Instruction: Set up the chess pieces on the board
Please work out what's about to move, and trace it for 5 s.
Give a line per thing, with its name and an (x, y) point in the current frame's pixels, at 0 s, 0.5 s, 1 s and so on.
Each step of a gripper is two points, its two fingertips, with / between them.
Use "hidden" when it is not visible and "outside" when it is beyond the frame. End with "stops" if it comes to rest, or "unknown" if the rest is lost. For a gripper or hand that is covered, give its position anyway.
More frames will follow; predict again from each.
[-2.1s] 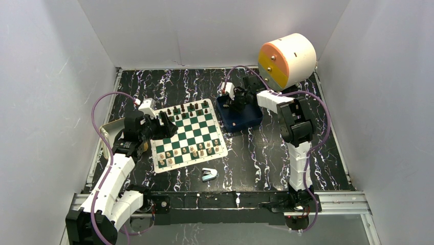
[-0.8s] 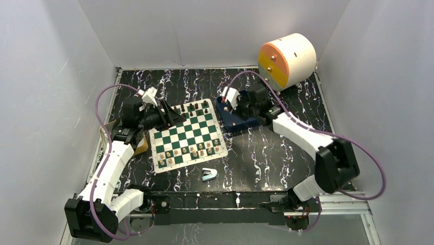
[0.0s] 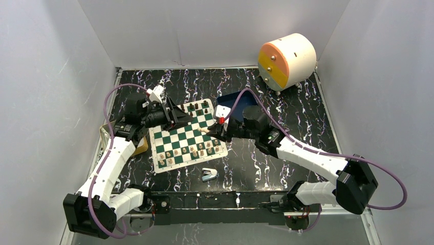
light wooden chess piece: (203, 130) (203, 131) (203, 130) (203, 130) (194, 132) hidden hidden hidden hidden hidden (184, 150)
robot's left gripper: (188, 123)/(194, 119) (198, 129)/(201, 126) (199, 128)/(200, 127) (197, 132)/(200, 130) (193, 131)/(195, 130) (180, 139)/(183, 139) (181, 155)/(185, 155) (183, 154)/(187, 155) (183, 155)/(186, 155) (182, 155)/(186, 156) (182, 150)/(191, 151)
robot's right gripper: (206, 133)/(207, 129) (203, 133)/(204, 130) (203, 133)/(203, 129) (202, 133)/(203, 129) (202, 141)/(207, 124) (209, 140)/(217, 121) (215, 137)/(226, 120) (218, 136)/(229, 119) stops

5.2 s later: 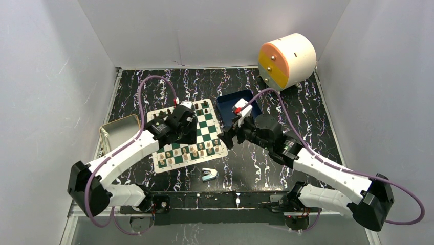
dark blue tray: (239, 112) (239, 112) (239, 112) (239, 112) (239, 112) (244, 115) (249, 117) (245, 113) (241, 111) stops
robot's left gripper: (185, 139)/(195, 139) (184, 130)/(197, 133) (179, 140)/(190, 146) (175, 133)/(188, 139) stops
robot's right gripper: (218, 134)/(231, 120) (224, 117)/(239, 107) (242, 122)/(248, 110) (245, 129)/(247, 117) (244, 126)/(246, 121) (245, 127)/(246, 126) (237, 121)/(237, 121) (226, 114)/(226, 114) (221, 110)/(221, 110) (220, 111)/(220, 111) (217, 115)/(220, 114)

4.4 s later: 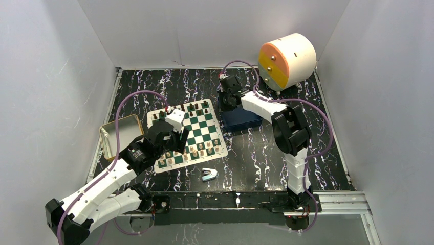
robot's left gripper: (172, 133)/(186, 139) (172, 133)/(186, 139) (171, 133)/(185, 139) (170, 137)/(183, 141) (151, 141)/(163, 139) (138, 140)/(152, 134) (140, 142)/(154, 137) (142, 145)/(155, 140) (142, 146)/(155, 141) (144, 132)/(158, 127) (149, 136)/(162, 131)
robot's right gripper: (220, 111)/(221, 111) (218, 114)/(219, 114) (214, 104)/(218, 103) (228, 100)/(231, 99) (247, 114)/(250, 112) (244, 109)/(246, 107) (232, 107)/(235, 104) (229, 108)/(232, 104) (226, 111)/(229, 105) (224, 113)/(225, 106) (223, 115)/(223, 107)

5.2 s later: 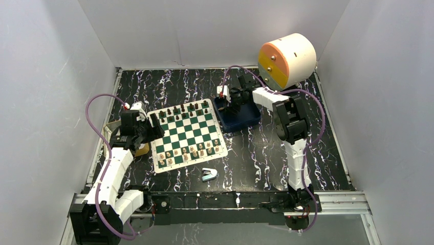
light wooden chess pawn: (221, 109) hidden hidden (223, 106) (221, 112) (208, 137) (202, 141) (200, 135) (199, 130) (199, 127) (195, 127)
robot's left gripper: (150, 135)/(163, 131) (150, 135)/(163, 130) (151, 135)/(164, 130) (161, 121)/(172, 118) (185, 114)/(195, 120) (201, 132)/(203, 147) (202, 135)/(203, 150) (202, 139)/(203, 144) (202, 128)/(203, 132) (197, 125)/(201, 132) (173, 112)/(189, 128)
robot's right gripper: (223, 115)/(223, 107) (221, 113)/(220, 107) (222, 112)/(222, 111) (227, 101)/(227, 100) (224, 116)/(224, 115) (211, 139)/(212, 139) (204, 142)/(205, 141) (202, 142)/(203, 141) (202, 129)/(203, 129) (203, 126)/(204, 125) (199, 125)/(201, 124)

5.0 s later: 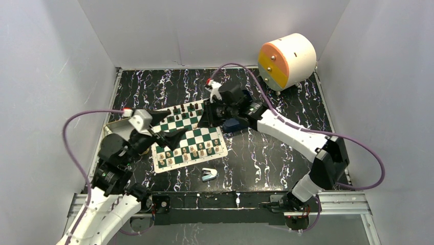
light wooden chess pawn: (195, 127) hidden hidden hidden hidden hidden hidden hidden hidden (176, 152) (176, 152)
robot's left gripper: (171, 111)/(188, 126) (130, 105)/(148, 110) (112, 109)/(129, 109) (111, 110)/(127, 109) (109, 110)/(125, 110) (108, 111)/(125, 110) (108, 111)/(125, 110) (108, 111)/(125, 110) (112, 111)/(130, 110) (127, 109)/(150, 109) (156, 123)/(176, 123)
robot's right gripper: (198, 125)/(200, 125) (177, 149)/(179, 147) (179, 155)/(180, 153) (179, 156)/(180, 154) (180, 159)/(181, 157) (179, 159)/(181, 157) (178, 158)/(180, 157) (176, 160)/(180, 156) (170, 157)/(178, 150) (177, 135)/(195, 123) (215, 134)/(235, 129)

